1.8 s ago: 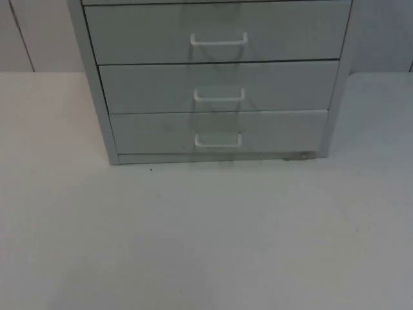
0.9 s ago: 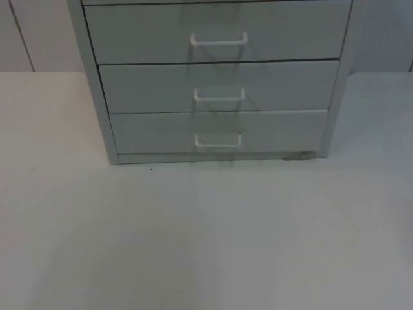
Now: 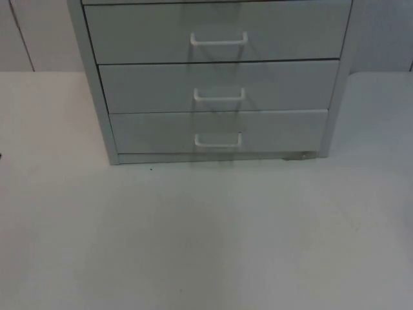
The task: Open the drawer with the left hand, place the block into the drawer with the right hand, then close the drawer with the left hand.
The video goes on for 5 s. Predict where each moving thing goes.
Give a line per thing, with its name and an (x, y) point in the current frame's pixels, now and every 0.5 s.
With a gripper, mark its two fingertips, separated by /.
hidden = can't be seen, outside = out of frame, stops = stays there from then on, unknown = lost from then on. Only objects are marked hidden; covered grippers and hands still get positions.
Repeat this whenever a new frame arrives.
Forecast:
grey drawer with white handle: (218, 132) (218, 132) (218, 132) (218, 132) (218, 132) (218, 132) (218, 132) (218, 132) (218, 132) (219, 140) (217, 165)
robot's left gripper: outside (140, 154)/(163, 171) (201, 174)/(213, 206) (204, 159)/(203, 198) (225, 141)/(224, 177) (225, 147)/(223, 180) (212, 138)/(212, 170) (211, 150)/(210, 181) (214, 157)/(214, 160) (217, 161)/(217, 164) (207, 226)/(207, 230)

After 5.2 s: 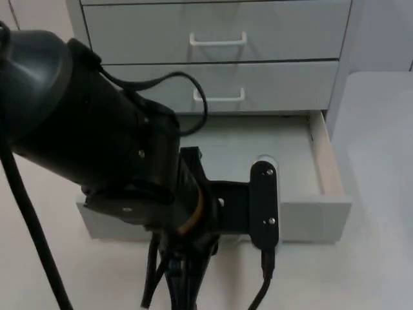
grey drawer with white handle: (216, 177) (210, 184) stops
robot's left gripper: (202, 251)/(202, 255) (193, 275)/(193, 279) (190, 269)/(189, 302) (162, 256)/outside (166, 205)/(167, 266) (108, 69)/(154, 120) outside outside outside outside outside

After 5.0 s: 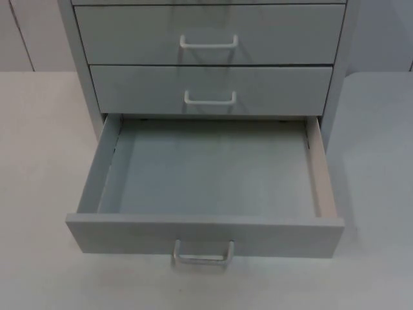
blue block: hidden hidden hidden hidden hidden hidden hidden (374, 101) (279, 158) (250, 174) (252, 187)
robot's right gripper: outside outside outside outside outside outside outside (356, 106)/(397, 99) (263, 159)/(299, 153) (236, 175)/(268, 171) (236, 188)/(270, 183)

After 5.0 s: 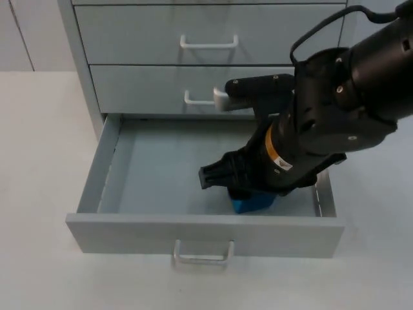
robot's left gripper: outside outside outside outside outside outside outside outside (75, 85)/(79, 87) (205, 170)/(205, 170) (230, 234)/(230, 234)
robot's right gripper: (236, 188)/(270, 183) (231, 146)/(280, 142) (279, 110)/(337, 101) (324, 156)/(384, 142) outside outside outside outside stops

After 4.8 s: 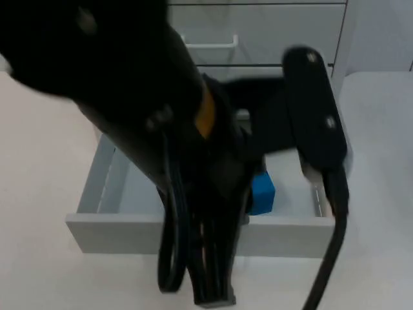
grey drawer with white handle: (208, 185) (208, 185) (208, 185) (211, 183) (214, 180) (215, 173) (213, 160) (212, 152) (210, 150) (211, 141) (211, 137)
blue block: (251, 189) (251, 189) (251, 189) (254, 184) (256, 178) (258, 175) hidden hidden (253, 129) hidden hidden
robot's left gripper: (235, 225)/(235, 225) (231, 248)/(231, 248) (242, 249)/(242, 249) (255, 231)/(255, 231) (253, 230)/(253, 230) (204, 150)/(204, 150) (202, 153)/(202, 153) (209, 148)/(209, 148) (200, 176)/(200, 176) (194, 149)/(194, 149) (197, 141)/(197, 141)

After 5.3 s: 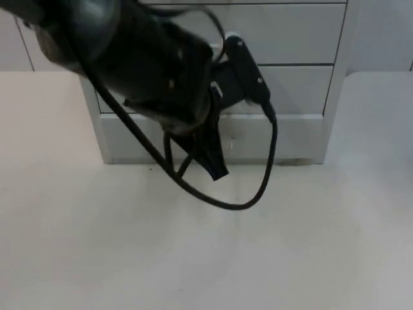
robot's left gripper: (196, 129)/(196, 129) (196, 100)/(196, 100) (119, 18)/(119, 18) outside outside outside outside outside outside outside outside

